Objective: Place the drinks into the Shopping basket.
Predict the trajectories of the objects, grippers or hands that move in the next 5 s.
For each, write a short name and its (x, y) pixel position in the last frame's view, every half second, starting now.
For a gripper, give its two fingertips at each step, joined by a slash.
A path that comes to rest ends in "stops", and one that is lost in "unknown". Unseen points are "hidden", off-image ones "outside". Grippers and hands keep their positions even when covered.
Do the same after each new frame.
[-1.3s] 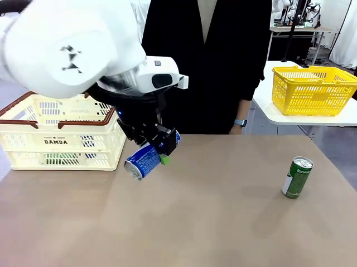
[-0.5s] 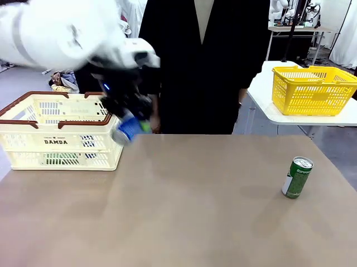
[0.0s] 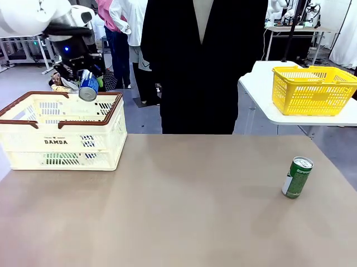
blue drink can: (89, 85) (92, 97) (94, 109) (96, 118) (96, 133) (97, 140) stops
robot's left gripper: (102, 85)/(86, 88) (81, 94)/(67, 97) (96, 112)/(82, 114) (106, 122)/(93, 123) (106, 121)/(92, 123) (108, 114)/(86, 117) (110, 103)/(88, 106) (109, 72)/(90, 84) (47, 81)/(51, 109) outside outside

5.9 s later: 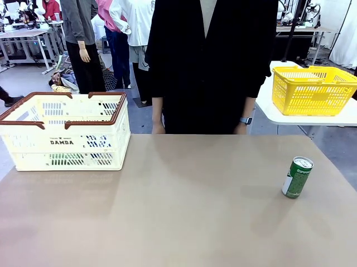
green drink can: (297, 177) (297, 177) (297, 177) (297, 177) (297, 177) (297, 177) (297, 177) (297, 177) (297, 177) (296, 178) (293, 172)
robot's right gripper: outside outside (356, 98)/(343, 124) (351, 106)/(339, 132) (346, 129)/(325, 146) (344, 145)/(309, 146) (336, 154)/(303, 154) (320, 168)/(290, 165) (315, 173)/(286, 171) (310, 174)/(288, 173) (307, 174)/(289, 173)

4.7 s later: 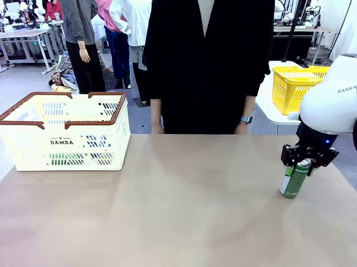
green drink can: (295, 178) (292, 168) (249, 141) (168, 155) (156, 181) stops
robot's left gripper: outside outside outside outside outside outside outside outside outside outside (8, 112)/(1, 142)
robot's right gripper: (307, 174)/(289, 173) (306, 172)/(289, 171) (265, 127)/(249, 130) (176, 144)/(162, 151) (164, 172)/(152, 181) (168, 168)/(154, 180) (188, 138)/(167, 144) (329, 109)/(314, 87) outside outside outside

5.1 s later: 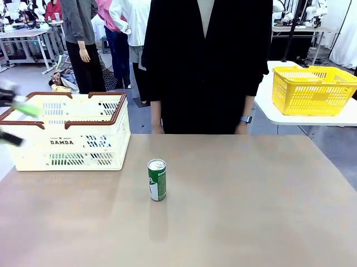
green drink can: (157, 180) (157, 180) (157, 180) (157, 180) (157, 180) (157, 180) (157, 180) (157, 180) (159, 181) (156, 168) (139, 104)
robot's left gripper: (36, 116)/(21, 142) (156, 151)/(124, 152) (168, 152)/(139, 149) (171, 154)/(141, 151) (179, 164)/(149, 164) (172, 167)/(143, 168) (170, 174)/(142, 175) (171, 179)/(143, 179) (169, 178)/(151, 177) (169, 176)/(151, 175) (152, 104)/(132, 105)

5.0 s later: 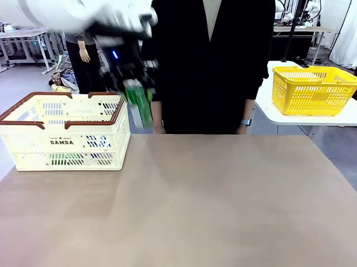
green drink can: (139, 104) (107, 89) (76, 74) (45, 60) (57, 102) (54, 117) (56, 121) hidden hidden hidden hidden
robot's left gripper: (152, 104)/(132, 105) (147, 92)/(127, 94) (132, 83)/(112, 84) (55, 55)/(37, 60) (64, 97)/(49, 102) (61, 113)/(45, 118) (63, 114)/(46, 119) (65, 110)/(41, 117) (65, 91)/(40, 101) (51, 69)/(35, 97) outside

